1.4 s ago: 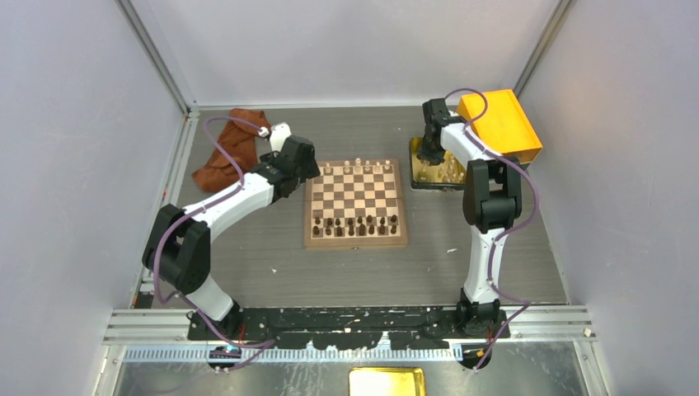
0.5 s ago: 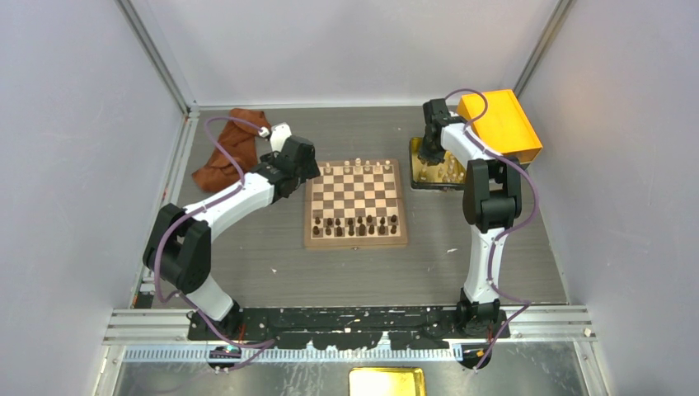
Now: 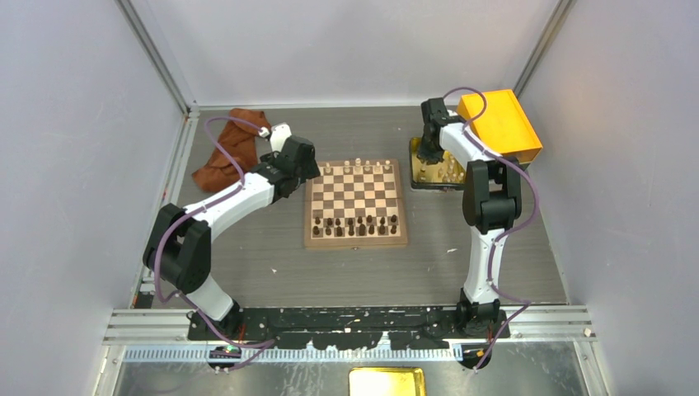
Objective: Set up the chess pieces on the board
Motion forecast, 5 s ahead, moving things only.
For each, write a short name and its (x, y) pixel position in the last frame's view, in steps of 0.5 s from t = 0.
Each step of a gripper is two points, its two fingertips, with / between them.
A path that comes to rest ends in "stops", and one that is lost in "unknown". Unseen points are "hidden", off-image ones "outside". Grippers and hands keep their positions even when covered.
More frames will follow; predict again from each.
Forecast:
white chess bishop: (427, 162) hidden hidden hidden hidden (336, 163) stops
robot's left gripper: (285, 177)/(311, 168) (285, 177)/(310, 168) (280, 180)/(306, 170) (276, 185)/(301, 174) stops
robot's right gripper: (424, 162)/(427, 163) (416, 149)/(420, 150) (377, 136)/(381, 136) (346, 145)/(349, 145) (336, 154)/(340, 154) (335, 160)/(339, 159) stops

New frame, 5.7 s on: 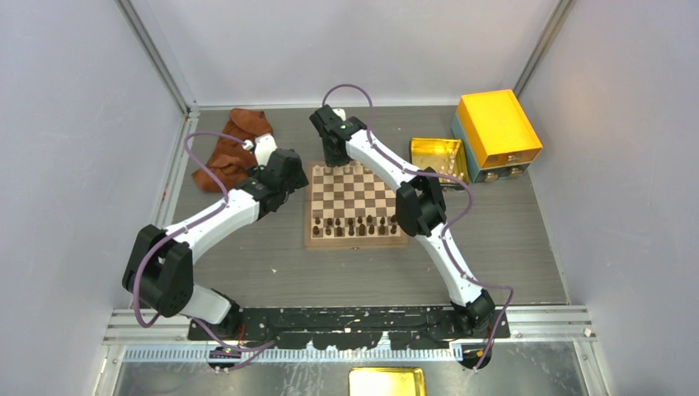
robot's left gripper: (272, 187)/(298, 175) (272, 186)/(297, 175) (272, 187)/(297, 175) (272, 187)/(297, 176) (272, 187)/(297, 176) (272, 187)/(297, 176) (271, 187)/(299, 175) (288, 168)/(318, 158) (306, 165)/(337, 159) stops
robot's right gripper: (334, 166)/(337, 165) (334, 166)/(338, 165) (333, 166)/(338, 165) (333, 166)/(339, 165) (333, 165)/(339, 165) (333, 163)/(339, 162) (339, 150)/(346, 148) (390, 129)/(414, 131) (409, 151)/(424, 154) (407, 159)/(420, 161) (408, 158)/(414, 159)

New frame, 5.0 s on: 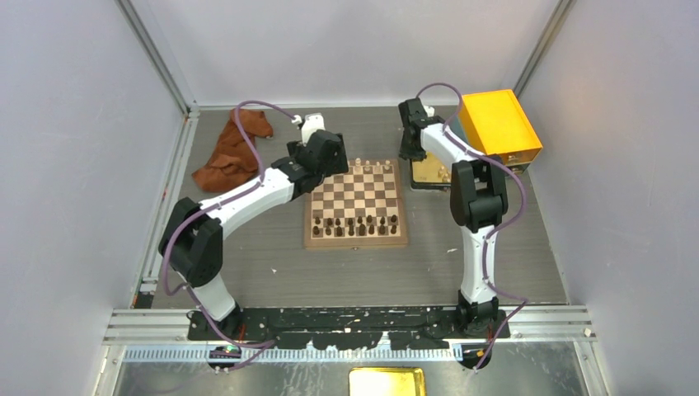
gold tin tray: (439, 163) (435, 163) (433, 153) (432, 149) (432, 158) (436, 181) (441, 208) (443, 218) stops
white chess pawn: (443, 175) (439, 175) (436, 165) (434, 161) (435, 170) (439, 193) (444, 221) (446, 231) stops
robot's left gripper: (309, 165)/(340, 160) (309, 164)/(339, 158) (309, 159)/(338, 153) (306, 155)/(335, 148) (302, 155)/(331, 148) (302, 162)/(331, 155) (305, 169)/(335, 163) (302, 177)/(332, 172) (330, 116)/(363, 110) (303, 138)/(333, 131) (290, 160)/(322, 158)
robot's right gripper: (408, 158)/(414, 159) (409, 154)/(410, 154) (406, 142)/(407, 142) (403, 137)/(403, 137) (405, 141)/(405, 141) (411, 165)/(412, 165) (421, 189)/(421, 189) (417, 192)/(427, 197) (424, 177)/(436, 183) (449, 164)/(461, 170) (451, 206)/(457, 210)

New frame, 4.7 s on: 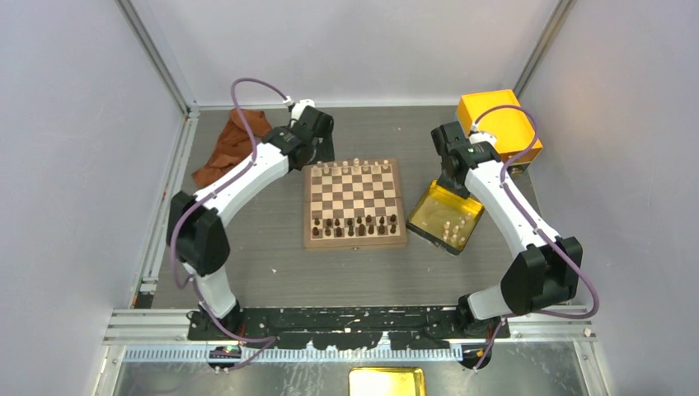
white chess pawn: (446, 231) (446, 231) (446, 231) (446, 231) (446, 231) (446, 231) (446, 231) (446, 230) (447, 227) (431, 205) (414, 181)
robot's left gripper: (292, 158)/(323, 154) (292, 168)/(325, 168) (291, 169)/(324, 169) (290, 171)/(323, 172) (290, 172)/(323, 173) stops
robot's right gripper: (451, 188)/(461, 193) (448, 216)/(453, 219) (445, 229)/(450, 232) (444, 232)/(450, 235) (446, 230)/(452, 234) (446, 230)/(452, 234) (446, 231)/(451, 233) (447, 231)/(449, 233) (448, 224)/(451, 225) (449, 190)/(452, 191) (420, 167)/(423, 168)

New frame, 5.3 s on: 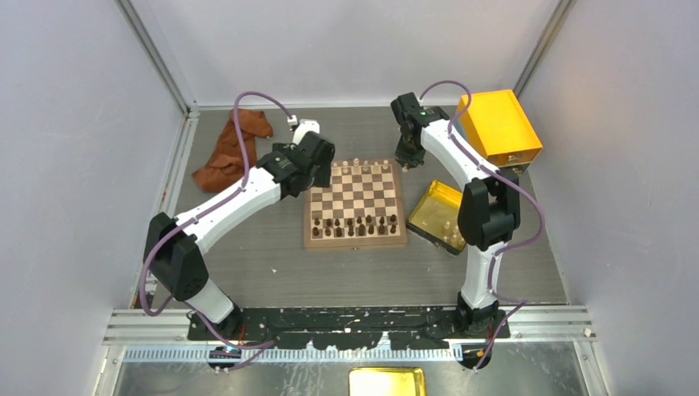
white chess pawn: (405, 168) (398, 173) (393, 173) (388, 174) stops
robot's left gripper: (285, 175)/(318, 176) (285, 175)/(318, 176) (285, 175)/(318, 177) (285, 176)/(318, 178) (285, 177)/(318, 178) (284, 178)/(317, 179) (283, 178)/(316, 180) (283, 178)/(316, 180) (282, 178)/(316, 180) (280, 176)/(314, 177) (303, 168)/(332, 165)
robot's right gripper: (405, 166)/(408, 167) (397, 173)/(399, 174) (392, 176)/(394, 177) (388, 175)/(390, 175) (386, 174)/(389, 175) (386, 173)/(388, 174) (385, 174)/(390, 176) (384, 175)/(391, 177) (383, 174)/(391, 176) (384, 164)/(392, 166) (405, 167)/(411, 169)

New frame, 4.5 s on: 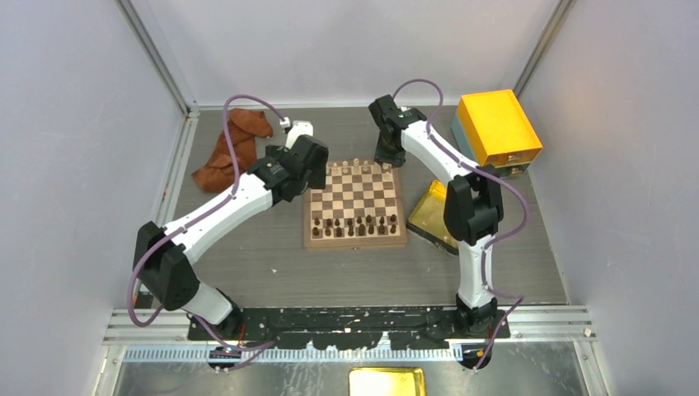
robot's left gripper: (280, 176)/(314, 177) (302, 168)/(331, 166) (319, 168)/(336, 161) (318, 164)/(329, 159) (318, 166)/(328, 162) (318, 165)/(326, 162) (319, 166)/(327, 164) stops
robot's right gripper: (383, 165)/(392, 166) (404, 167)/(411, 168) (411, 174)/(416, 175) stops

